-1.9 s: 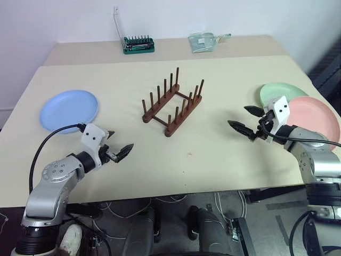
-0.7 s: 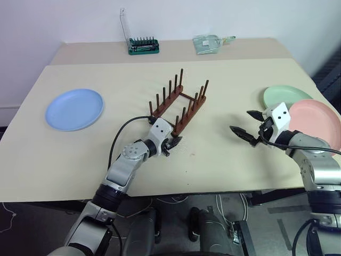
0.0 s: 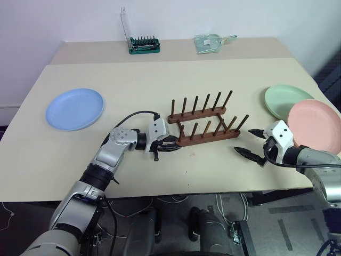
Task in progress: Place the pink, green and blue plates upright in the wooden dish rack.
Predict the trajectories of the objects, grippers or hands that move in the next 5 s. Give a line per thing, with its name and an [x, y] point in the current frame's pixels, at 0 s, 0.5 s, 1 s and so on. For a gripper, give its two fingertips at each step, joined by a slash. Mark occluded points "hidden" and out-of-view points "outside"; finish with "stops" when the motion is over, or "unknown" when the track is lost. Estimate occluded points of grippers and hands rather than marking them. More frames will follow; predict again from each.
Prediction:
wooden dish rack: [205, 121] [201, 121] [203, 113] [205, 107] stops
pink plate: [312, 125] [312, 125] [312, 125] [312, 125] [312, 125] [315, 129] [299, 107] [241, 44] [240, 66] [237, 76] [234, 84]
left gripper: [178, 138]/[182, 147] [163, 140]/[167, 150] [170, 130]/[175, 136] [172, 124]/[176, 128] [183, 148]/[185, 152] [193, 148]/[194, 151] [194, 150]/[196, 154] [194, 147]/[196, 151] [190, 145]/[192, 149] stops
right gripper: [233, 147]/[248, 131] [237, 151]/[243, 141] [227, 137]/[233, 131] [225, 124]/[230, 122] [276, 123]/[294, 107] [288, 134]/[293, 127] [284, 119]/[287, 115] [243, 55]/[247, 53] [246, 69]/[250, 66] [260, 95]/[269, 87] [271, 118]/[284, 106]

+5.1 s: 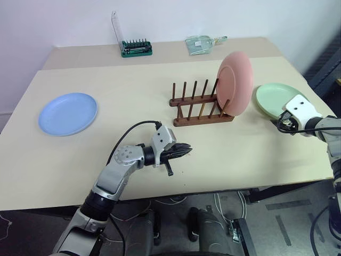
green plate: [282, 101] [297, 98] [281, 2] [234, 44] [215, 68] [214, 81] [209, 83] [205, 82] [209, 83] stops
blue plate: [71, 111] [71, 111] [71, 111] [71, 111] [71, 111] [71, 111] [71, 111] [71, 111] [71, 111] [97, 91] [142, 59]
left gripper: [191, 145]/[192, 149] [191, 145]/[192, 149] [192, 147]/[193, 150] [181, 136]/[182, 139] [178, 132]/[180, 136] [180, 132]/[181, 135] [148, 105]/[156, 108] [91, 82]/[106, 83] [69, 115]/[75, 120] [85, 103]/[87, 105] [119, 69]/[121, 72]
right gripper: [270, 121]/[285, 109] [282, 114]/[285, 110] [285, 0]/[289, 0] [237, 44]/[240, 43] [215, 63]/[218, 61] [212, 66]/[219, 63] [205, 79]/[216, 61] [187, 105]/[195, 72] [174, 121]/[179, 91] [169, 115]/[173, 85] [164, 97]/[165, 68]

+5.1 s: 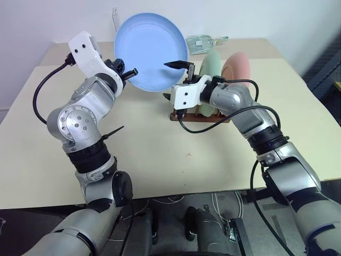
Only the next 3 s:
blue plate: [151, 52] [157, 51] [161, 44] [173, 29] [181, 67] [177, 82] [184, 82]
left gripper: [126, 62]/[127, 65] [105, 49]/[110, 51] [31, 24]/[49, 23] [127, 110]/[140, 116] [145, 116]/[156, 125] [148, 121]/[159, 129] [152, 120]/[163, 129]
right gripper: [163, 94]/[164, 64] [164, 89]/[162, 85] [164, 74]/[163, 70] [164, 27]/[169, 27] [174, 60]/[178, 59] [168, 55]/[173, 54] [208, 59]/[224, 45]

